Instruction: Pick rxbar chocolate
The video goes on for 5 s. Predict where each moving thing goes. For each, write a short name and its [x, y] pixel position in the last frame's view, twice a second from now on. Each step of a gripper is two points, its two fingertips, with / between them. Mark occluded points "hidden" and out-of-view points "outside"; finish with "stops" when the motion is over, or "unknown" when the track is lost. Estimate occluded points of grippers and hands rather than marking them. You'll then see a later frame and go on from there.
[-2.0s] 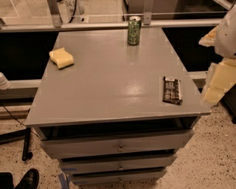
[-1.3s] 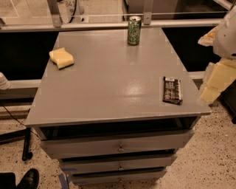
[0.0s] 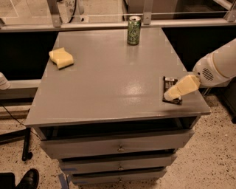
robot gripper: [166, 97]/[194, 69] [163, 94]/[194, 73] [156, 90]/[188, 73] [155, 93]/[182, 78] [159, 92]/[179, 82] [163, 90]/[176, 84] [166, 89]/[174, 85] stops

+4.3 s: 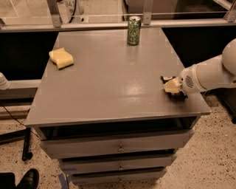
black rxbar chocolate bar: [174, 88] [174, 88] [174, 88] [173, 88] [173, 88] [173, 88] [171, 86] [170, 82] [176, 97] stops
robot gripper: [165, 89]/[173, 85] [165, 89]/[173, 85] [165, 89]/[172, 85] [165, 89]/[172, 85] [165, 89]/[172, 85] [165, 88]/[172, 85] [163, 86]/[169, 83] [162, 78]/[166, 75] [165, 66]/[167, 64] [165, 66]/[167, 64] [169, 73]/[178, 66]

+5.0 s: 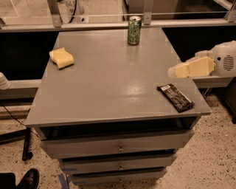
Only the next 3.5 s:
black rxbar chocolate bar: [176, 97] [176, 97] [176, 97] [176, 98] [176, 98] [171, 91] [165, 85] [162, 80]
robot gripper: [169, 73]/[178, 66] [166, 84]/[182, 69] [163, 94]/[185, 73] [161, 101]/[184, 77] [161, 98]/[173, 84] [160, 87]/[167, 76] [158, 75]/[162, 69] [157, 68]/[159, 64]

